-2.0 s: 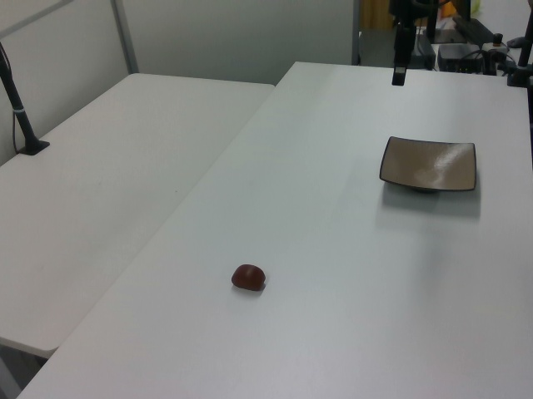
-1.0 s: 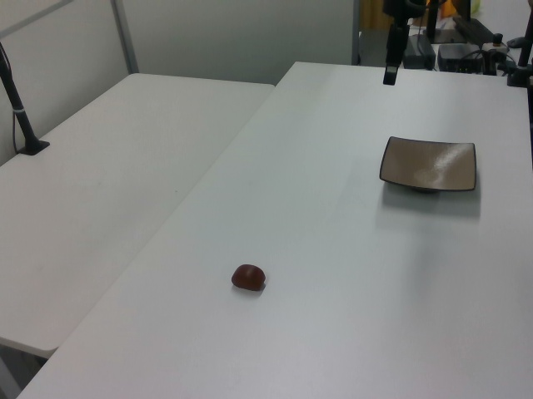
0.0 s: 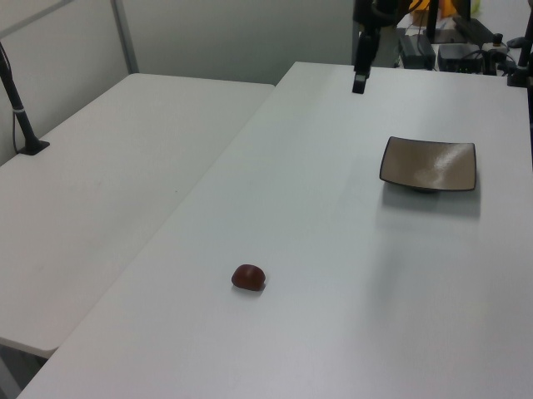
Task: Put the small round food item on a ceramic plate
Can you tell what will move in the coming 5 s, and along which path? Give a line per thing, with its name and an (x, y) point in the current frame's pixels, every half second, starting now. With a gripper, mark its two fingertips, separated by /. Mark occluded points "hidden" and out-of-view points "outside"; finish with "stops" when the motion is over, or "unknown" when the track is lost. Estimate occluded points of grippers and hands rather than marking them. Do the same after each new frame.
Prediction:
small brown chestnut: (248, 278) (248, 278) (248, 278) (248, 278) (248, 278) (248, 278) (248, 278) (248, 278) (248, 278) (248, 279) (250, 262)
gripper: (364, 79)/(359, 94) (333, 106)/(323, 120) (298, 154)/(285, 172) (276, 193)/(261, 215) (263, 223)/(247, 248) (254, 244)/(237, 271) (250, 258)/(235, 286) (249, 260)/(236, 287) (247, 268)/(238, 287) (245, 279)/(242, 288) (242, 272)/(240, 276)

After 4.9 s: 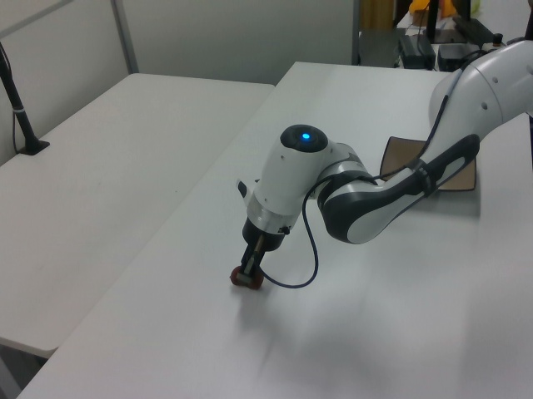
small brown chestnut: (247, 278) (261, 221) (300, 158) (353, 103) (397, 89) (415, 93) (439, 113) (437, 137) (433, 158) (433, 166) (433, 167)
gripper: (244, 279)/(242, 283) (248, 231)/(246, 235) (291, 157)/(289, 161) (349, 109)/(347, 111) (395, 95)/(394, 97) (412, 99)/(411, 102) (439, 119)/(438, 122) (435, 142)/(433, 145) (428, 161)/(426, 164) (429, 166)/(427, 173) (419, 146)/(412, 163)

